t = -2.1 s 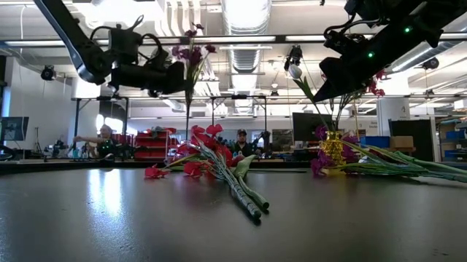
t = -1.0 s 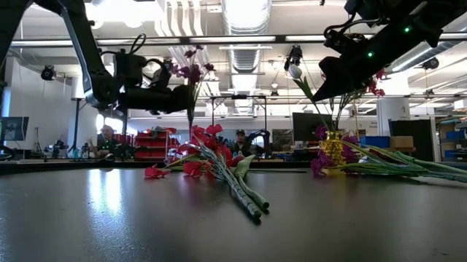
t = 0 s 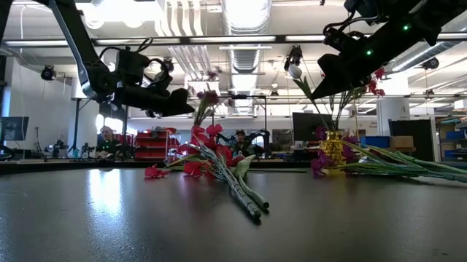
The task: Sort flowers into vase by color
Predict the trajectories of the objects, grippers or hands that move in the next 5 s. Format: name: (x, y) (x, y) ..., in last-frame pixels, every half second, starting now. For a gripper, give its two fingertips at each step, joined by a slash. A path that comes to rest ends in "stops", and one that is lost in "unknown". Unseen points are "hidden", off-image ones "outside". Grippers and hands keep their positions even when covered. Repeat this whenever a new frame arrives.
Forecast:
red tulip: (254, 169) (254, 169) (254, 169) (254, 169) (254, 169) (254, 169) (254, 169) (244, 160) (203, 109) (190, 57) (182, 60)
left gripper: (195, 110)/(182, 108) (179, 101)/(173, 100) (171, 95)/(168, 95) (167, 91)/(165, 91) (168, 91)/(166, 91) (168, 91)/(166, 91) (168, 91)/(166, 91) (168, 90)/(165, 90) (165, 84)/(162, 84) (154, 69)/(152, 69) (152, 65)/(150, 65)
right gripper: (309, 98)/(312, 99) (303, 96)/(306, 98) (271, 117)/(276, 119) (235, 146)/(243, 148) (228, 162)/(242, 163) (229, 167)/(241, 168) (231, 167)/(238, 168) (228, 159)/(231, 159) (204, 109)/(207, 110) (186, 52)/(189, 52) (180, 61)/(184, 61)

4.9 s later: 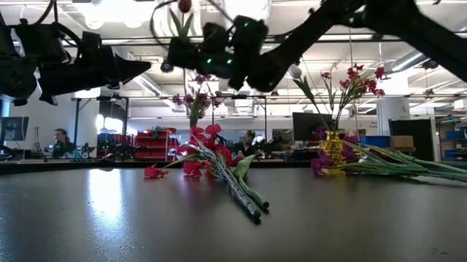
red tulip: (184, 57) (176, 71) (185, 86) (186, 92) (188, 93) (188, 99) (177, 99) (179, 103) (186, 108) (190, 113) (190, 115)
right gripper: (182, 57)/(185, 57) (174, 79)/(177, 79) (183, 89)/(187, 89) (183, 91)/(187, 91) (185, 89)/(188, 89) (184, 93)/(188, 93) (180, 95)/(184, 95) (166, 98)/(194, 98) (167, 97)/(201, 99) (169, 100)/(204, 102) (166, 97)/(200, 100)

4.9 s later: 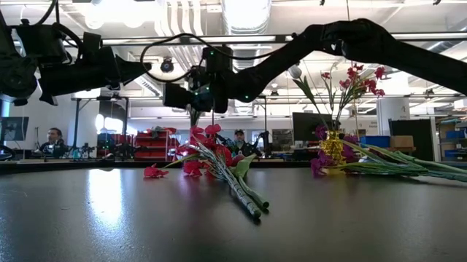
white tulip: (406, 162) (406, 162) (406, 162) (406, 162) (406, 162) (406, 162) (406, 162) (406, 162) (406, 162) (394, 147) (366, 109)
left gripper: (152, 66)/(150, 66) (152, 66)/(150, 66) (152, 67)/(150, 67) (152, 68)/(150, 68) (153, 69)/(151, 69) (154, 71)/(152, 71) (157, 74)/(155, 74) stops
right gripper: (167, 97)/(201, 101) (161, 96)/(196, 98) (166, 99)/(198, 100) (225, 96)/(247, 97) (284, 92)/(296, 93) (334, 95)/(340, 97) (348, 124)/(363, 124) (384, 138)/(401, 138) (401, 152)/(412, 152) (392, 142)/(396, 142) (362, 96)/(365, 96)

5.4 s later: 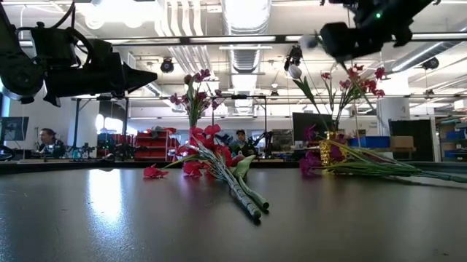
white tulip: (343, 79) (348, 68) (353, 67) (326, 62) (309, 61) (319, 71) (323, 80) (323, 93) (323, 103) (323, 108) (323, 110)
right gripper: (337, 60)/(341, 59) (344, 47)/(348, 46) (340, 47)/(344, 46) (320, 49)/(324, 47) (309, 52)/(313, 52) (318, 58)/(321, 58) (322, 63)/(325, 63) (321, 71)/(325, 71) (311, 79)/(331, 78) (302, 82)/(330, 80) (299, 79)/(323, 78)

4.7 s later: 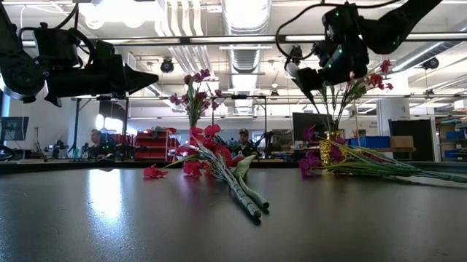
red tulip: (242, 176) (242, 176) (242, 176) (242, 176) (242, 176) (242, 176) (241, 165) (244, 134) (221, 82) (198, 51) (193, 43)
red flower bunch: (206, 167) (206, 167) (206, 167) (206, 167) (206, 167) (205, 167) (201, 168) (196, 171) stops
left gripper: (159, 78)/(157, 78) (159, 79)/(157, 79) (159, 79)/(157, 79) (159, 80)/(157, 80) (160, 82)/(158, 82) (160, 82)/(158, 82) (161, 80)/(159, 80) (164, 78)/(162, 78) (166, 75)/(163, 75) (173, 60)/(152, 82) (193, 47)/(175, 76)
right gripper: (300, 82)/(327, 80) (299, 77)/(321, 77) (298, 71)/(314, 74) (294, 73)/(306, 80) (273, 109)/(285, 121) (237, 162)/(256, 166) (233, 165)/(244, 167) (240, 138)/(244, 138) (208, 73)/(212, 72) (189, 28)/(192, 26) (185, 17)/(188, 16)

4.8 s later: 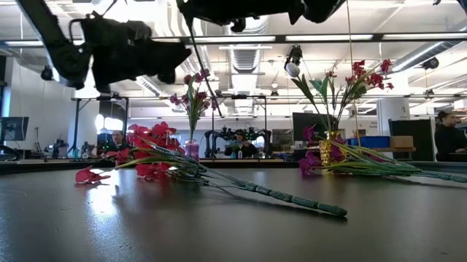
red tulip: (194, 44) (192, 41) (193, 41) (194, 41) (196, 42) (199, 49) (199, 64) (199, 77) (201, 84) (200, 91) (200, 95)
left gripper: (191, 51)/(171, 78) (195, 42)/(180, 74) (197, 45)/(182, 76) (197, 39)/(183, 73) (198, 35)/(185, 72) (201, 44)/(184, 78) (201, 59)/(189, 78) (200, 71)/(196, 74) (202, 77)/(199, 79) (201, 83)/(198, 84) (199, 90)/(196, 91)
right gripper: (186, 17)/(190, 16) (183, 16)/(187, 15) (185, 16)/(188, 15) (187, 16)/(190, 15) (188, 18)/(194, 15) (203, 13)/(212, 8) (233, 22)/(243, 9) (262, 41)/(271, 16) (265, 44)/(272, 9) stops

